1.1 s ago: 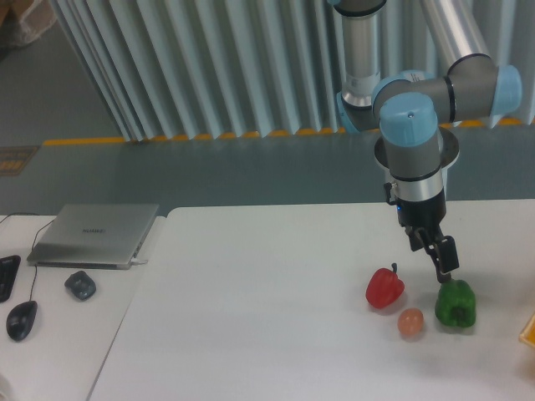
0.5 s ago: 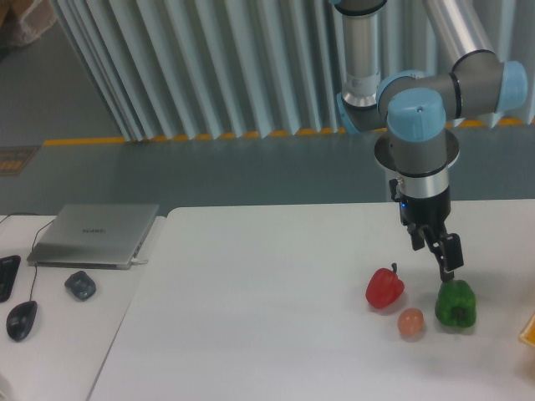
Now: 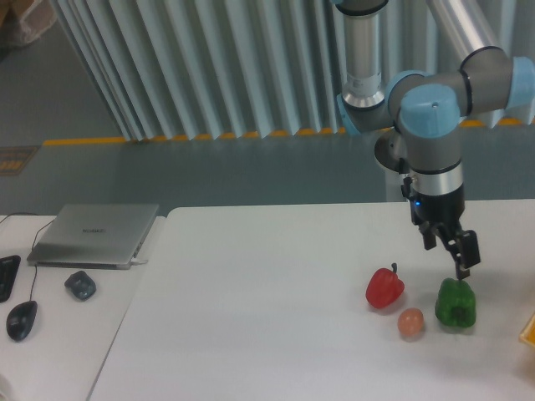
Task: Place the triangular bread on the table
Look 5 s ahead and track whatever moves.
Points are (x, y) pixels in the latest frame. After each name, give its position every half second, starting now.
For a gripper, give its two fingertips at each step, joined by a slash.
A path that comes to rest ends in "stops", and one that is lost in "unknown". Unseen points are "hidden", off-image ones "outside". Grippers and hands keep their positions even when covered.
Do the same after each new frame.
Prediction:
gripper: (456, 279)/(427, 251) (499, 280)/(458, 258) (521, 279)/(475, 260) outside/(518, 263) outside outside outside outside outside outside outside

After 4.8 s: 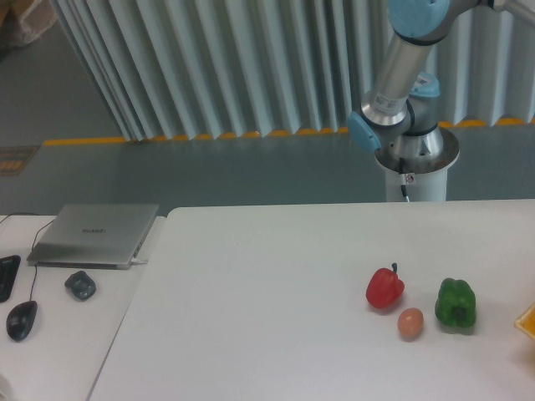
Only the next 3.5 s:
triangular bread: hidden hidden (492, 273) (477, 304) (458, 333) (441, 351) (436, 351) (436, 351)
brown egg: (410, 322) (410, 322) (410, 322) (410, 322) (410, 322) (408, 321) (397, 312) (399, 316)
gripper: outside outside (511, 259)/(499, 253) (479, 302)/(466, 298) (468, 339)/(455, 336) (451, 349)/(434, 345) (478, 345)/(427, 333) (462, 314)/(422, 288)

